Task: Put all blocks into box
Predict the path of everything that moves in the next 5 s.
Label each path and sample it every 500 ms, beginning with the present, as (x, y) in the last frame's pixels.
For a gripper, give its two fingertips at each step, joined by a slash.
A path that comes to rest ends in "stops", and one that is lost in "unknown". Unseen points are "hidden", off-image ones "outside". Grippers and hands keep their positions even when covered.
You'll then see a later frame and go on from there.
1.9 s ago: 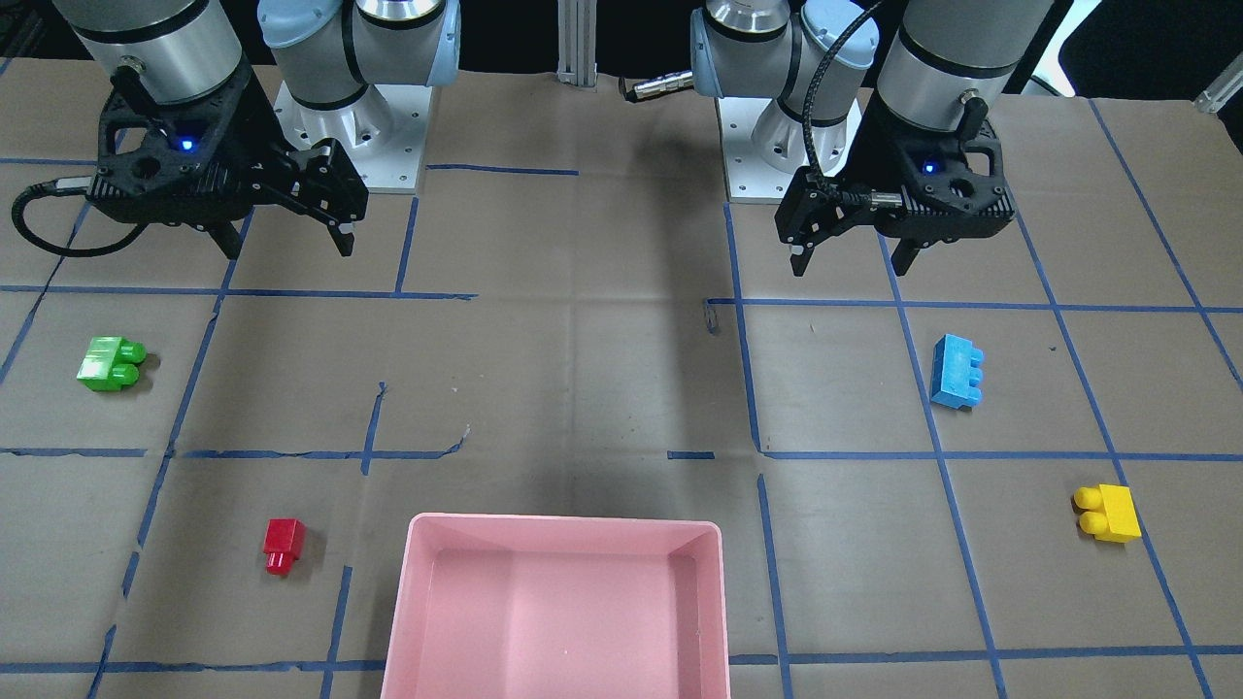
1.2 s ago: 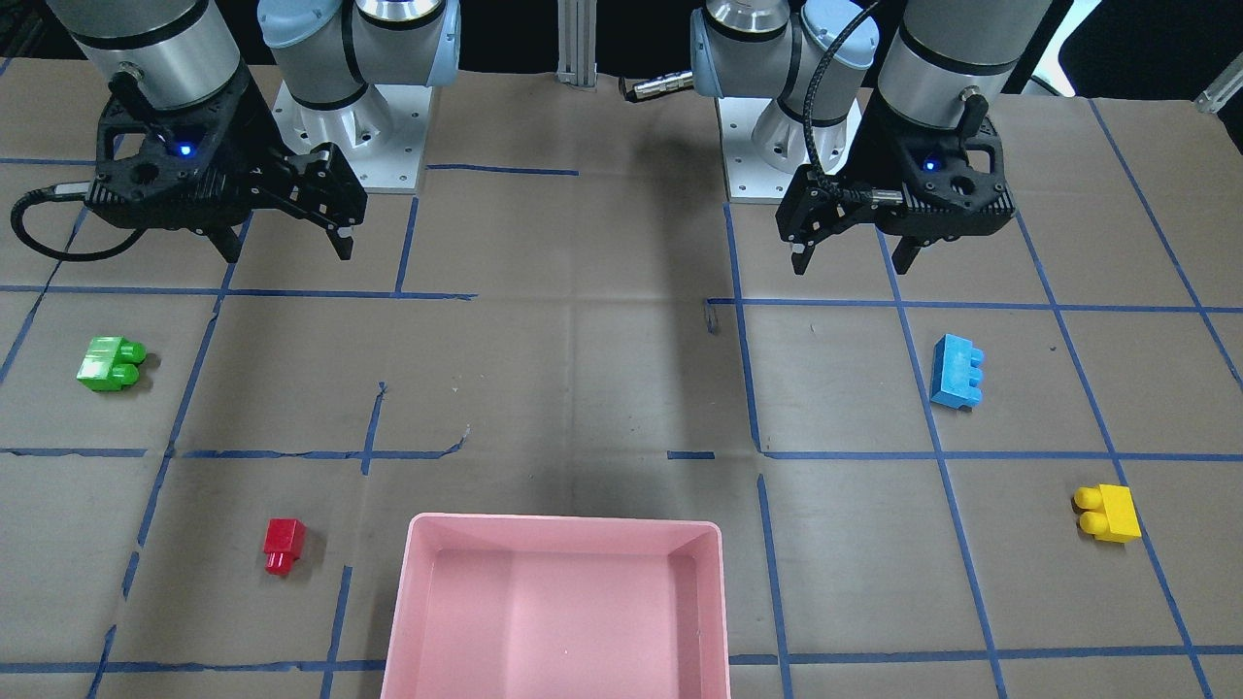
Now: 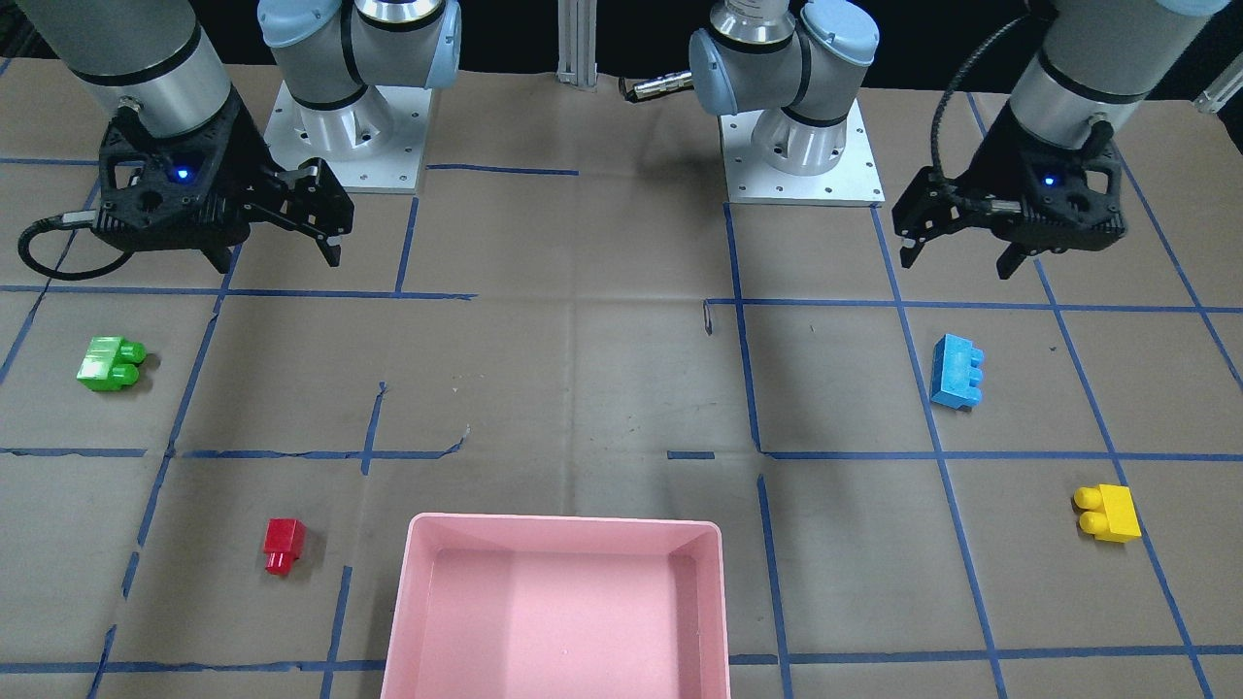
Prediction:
green block: (113, 363) (113, 363) (113, 363) (112, 363) (111, 364) (109, 365) (130, 361) (166, 355) (203, 348) (292, 421) (389, 506)
blue block: (957, 371) (957, 371) (957, 371) (957, 371) (957, 373) (956, 374) (967, 376) (986, 378) (1005, 380) (1020, 399) (1034, 420)
robot's left gripper: (1048, 270)/(963, 256) (1115, 267)/(1037, 248) (1073, 319)/(1002, 298) (1039, 360)/(972, 338) (1004, 391)/(941, 367) (982, 400)/(923, 373) (967, 392)/(917, 369) (966, 388)/(926, 371) (1011, 393)/(968, 377) (1120, 373)/(1068, 361) (1148, 352)/(1091, 346)
robot's right gripper: (291, 259)/(190, 268) (117, 264)/(19, 272) (83, 310)/outside (124, 346)/(44, 354) (139, 359)/(65, 364) (148, 366)/(81, 370) (136, 366)/(88, 369) (77, 320)/(22, 322) (220, 337)/(162, 342) (446, 434)/(386, 443) (551, 526)/(493, 534)

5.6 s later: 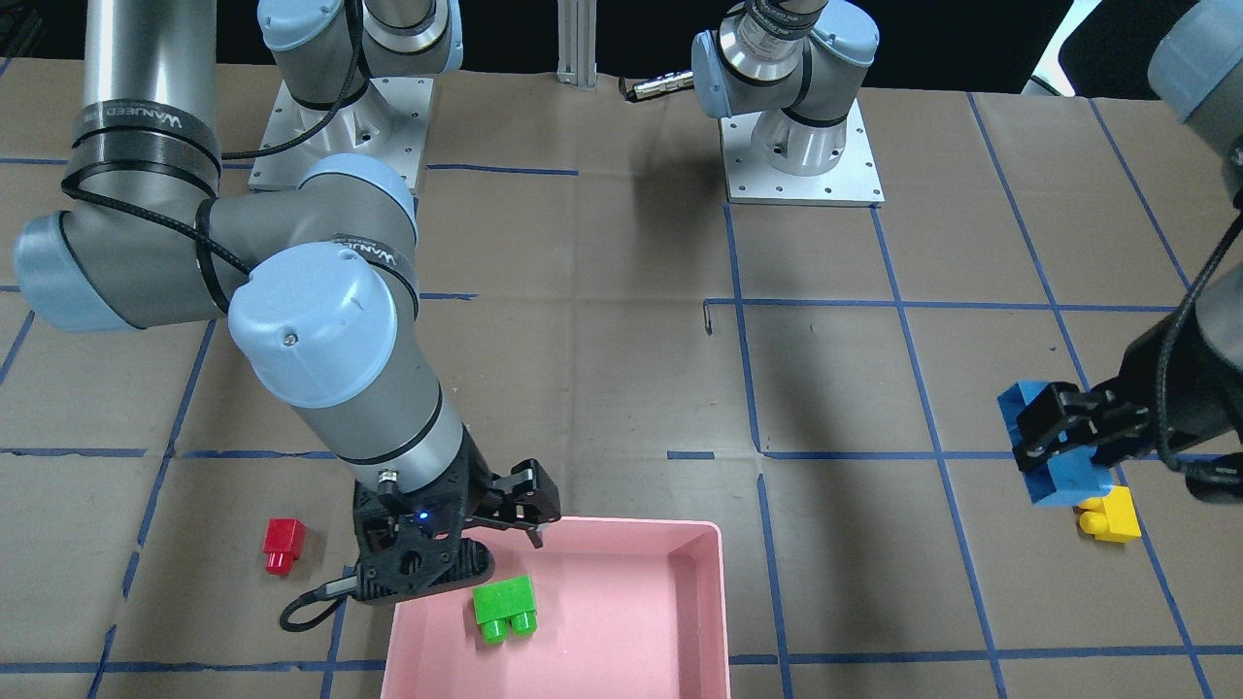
blue block: (1051, 445) (854, 528) (657, 611) (633, 631) (620, 645) stops
red block: (284, 546) (284, 546) (284, 546) (284, 546) (284, 544) (287, 537) (289, 530) (312, 528) (407, 544) (501, 561) (548, 569)
robot's left gripper: (1086, 458)/(1023, 456) (910, 590)/(842, 594) (710, 621)/(644, 626) (668, 656)/(608, 660) (675, 648)/(590, 654) (718, 597)/(616, 603) (865, 503)/(759, 503) (1064, 456)/(966, 447) (1211, 447)/(1126, 444) (1226, 486)/(1151, 481) (1181, 517)/(1113, 501)
robot's right gripper: (526, 534)/(431, 554) (310, 486)/(215, 493) (295, 503)/(212, 506) (316, 524)/(241, 526) (311, 537)/(240, 538) (311, 544)/(264, 545) (292, 546)/(261, 547) (363, 509)/(329, 508) (563, 547)/(533, 541) (588, 555)/(529, 543) (505, 523)/(414, 518)

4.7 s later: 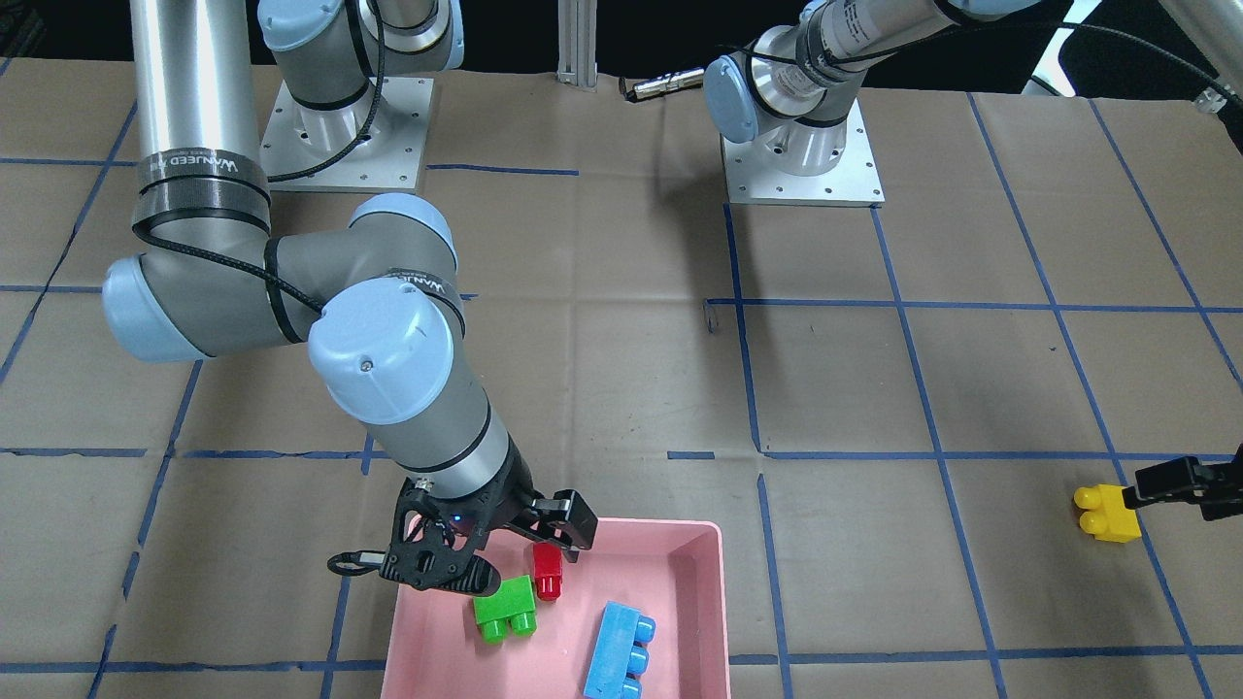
yellow block: (1107, 513) (1109, 514) (1111, 515) (1113, 516) (1156, 510) (1157, 512) (1023, 542) (855, 596) (660, 670) (658, 672) (672, 668)
robot's left gripper: (1202, 508)/(1131, 498) (1158, 520)/(1091, 502) (1136, 519)/(1070, 502) (1127, 517)/(1081, 506) (1164, 514)/(1117, 505) outside/(1189, 460) (1122, 501)/(1060, 502) (817, 567)/(755, 578) (670, 642)/(612, 655) (658, 649)/(600, 662) (723, 601)/(626, 615)
robot's right gripper: (567, 547)/(484, 536) (440, 465)/(341, 466) (394, 301)/(294, 300) (398, 251)/(302, 250) stops

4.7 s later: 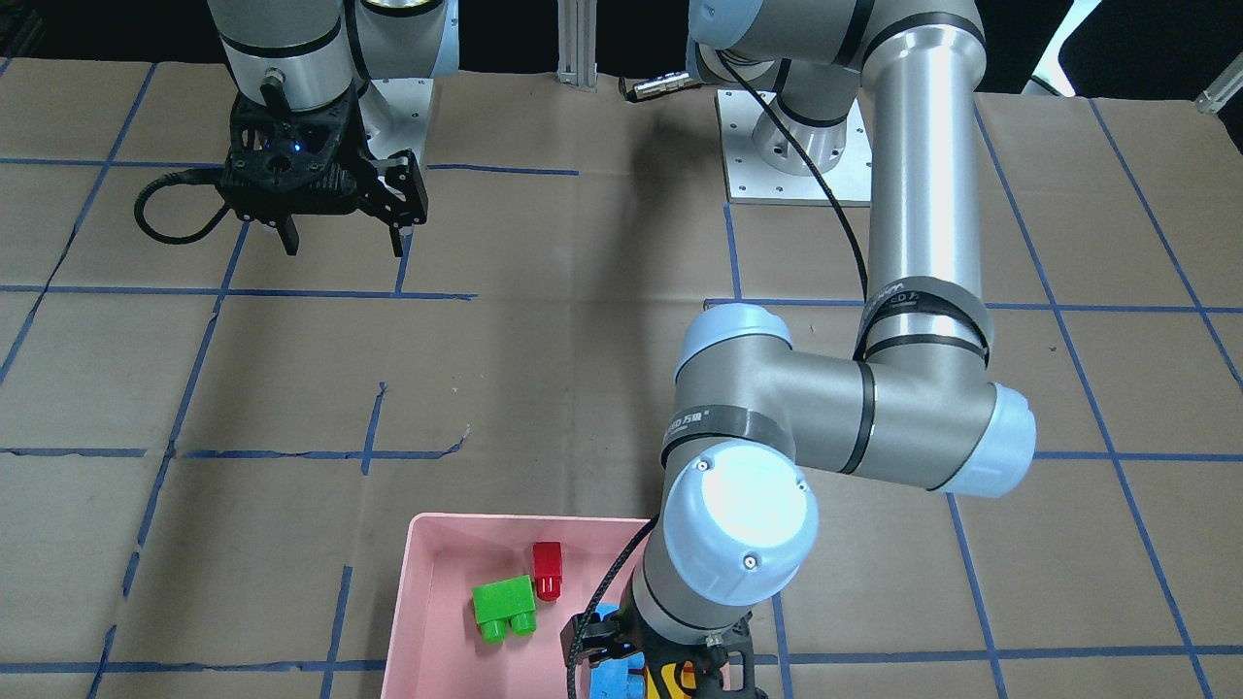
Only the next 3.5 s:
robot's left gripper: (684, 636)/(595, 655) (793, 527)/(694, 533) (897, 366)/(797, 362) (908, 294)/(809, 288) (902, 281)/(805, 273) stops

